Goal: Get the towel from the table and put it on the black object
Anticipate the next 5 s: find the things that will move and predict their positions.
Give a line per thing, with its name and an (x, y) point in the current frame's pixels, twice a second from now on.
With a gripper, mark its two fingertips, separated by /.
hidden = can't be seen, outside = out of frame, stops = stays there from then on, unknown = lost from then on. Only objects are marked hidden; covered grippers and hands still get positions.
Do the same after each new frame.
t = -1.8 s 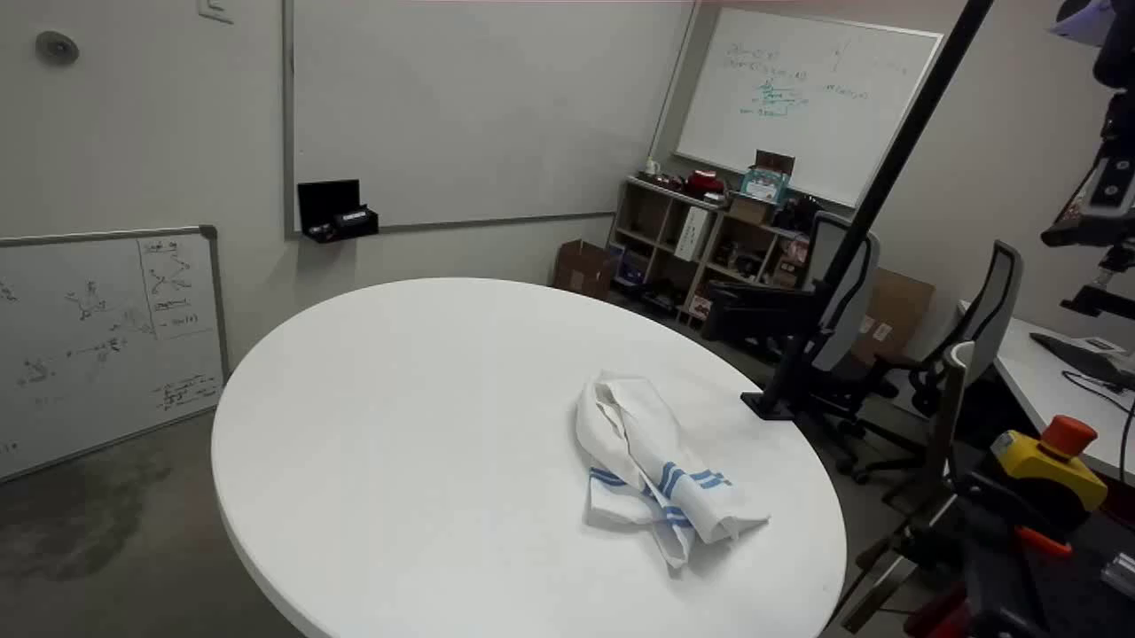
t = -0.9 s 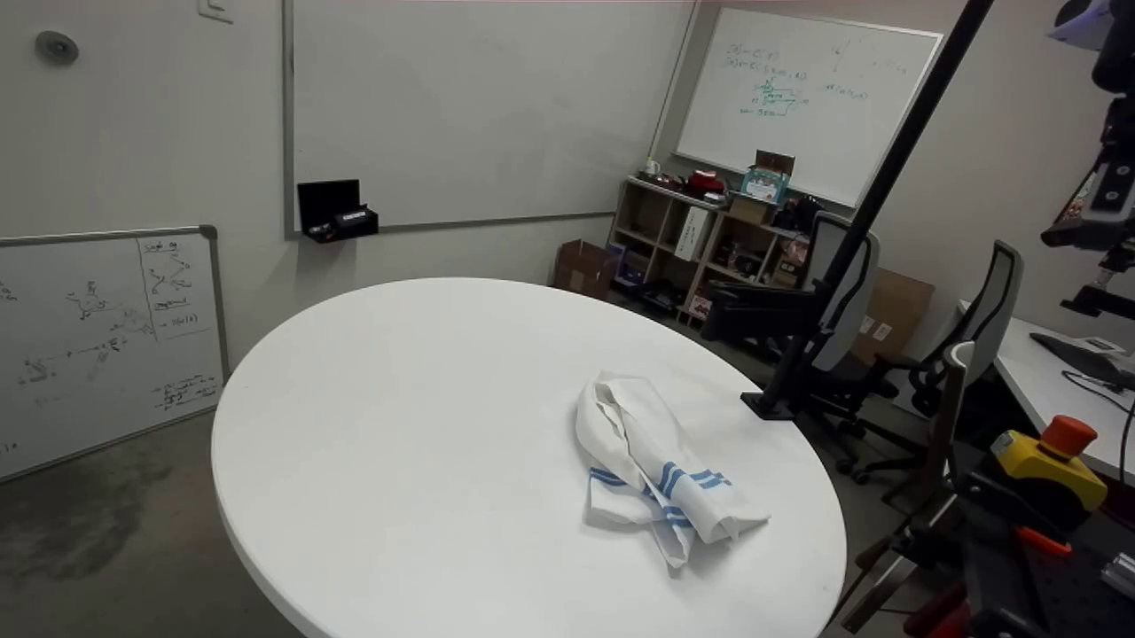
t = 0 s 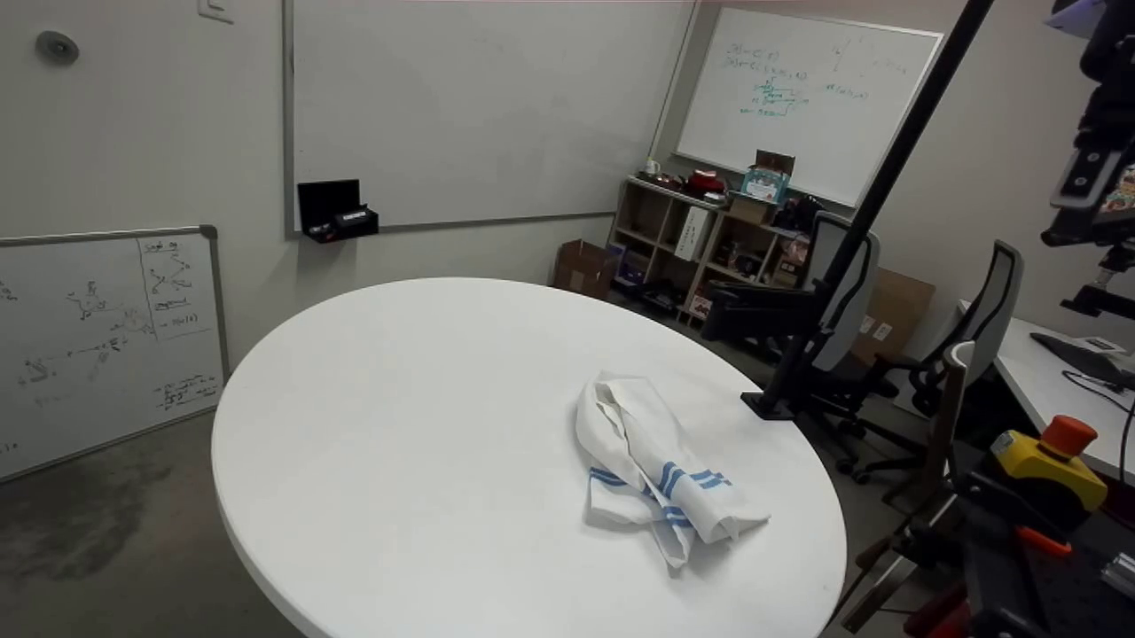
gripper: (1069, 236)/(1069, 209) (946, 232)/(923, 210) (839, 286)/(806, 281) (757, 327)/(719, 330) (695, 354)/(652, 361) (666, 393)/(621, 407) (657, 414)/(613, 432) (653, 408)/(613, 424) (646, 420)/(623, 429) (634, 424)/(631, 425) (655, 417)/(653, 417)

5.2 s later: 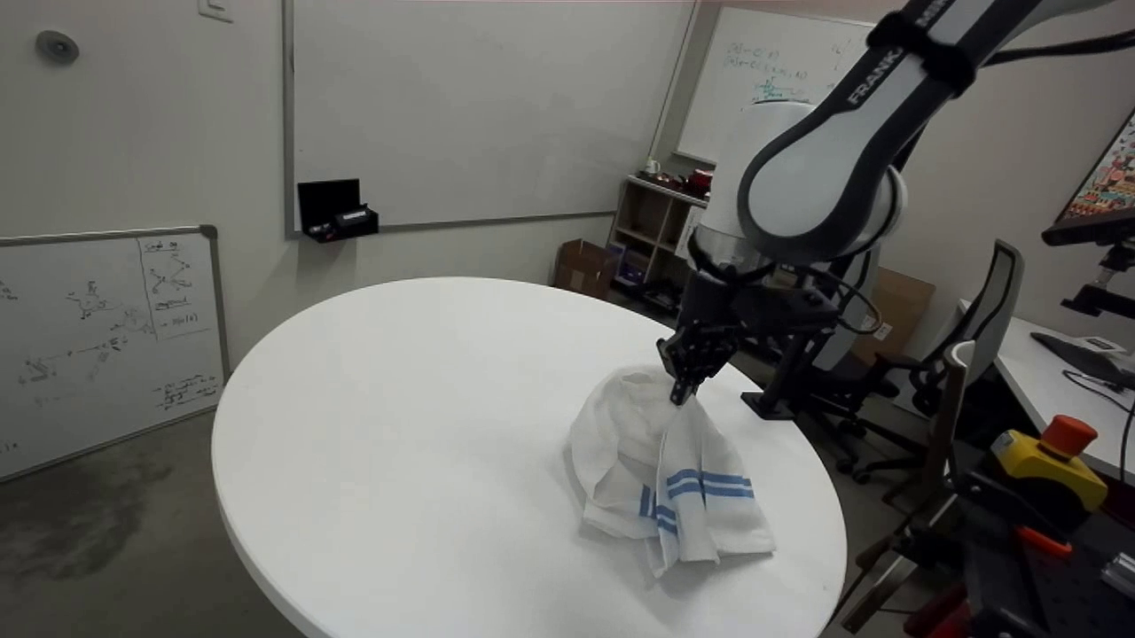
white towel with blue stripes: (665, 471) (701, 428) (755, 331) (797, 251) (824, 217) (816, 215) (791, 248) (778, 271) (768, 288) (760, 296) (755, 299)
gripper: (679, 407)/(677, 407) (751, 360)/(748, 360) (817, 245)/(816, 244) (868, 157)/(866, 155) (896, 120)/(895, 117) (872, 124)/(870, 122) (829, 174)/(827, 172) (811, 205)/(808, 205) (814, 226)/(787, 219) (826, 224)/(771, 211) (819, 230)/(762, 217)

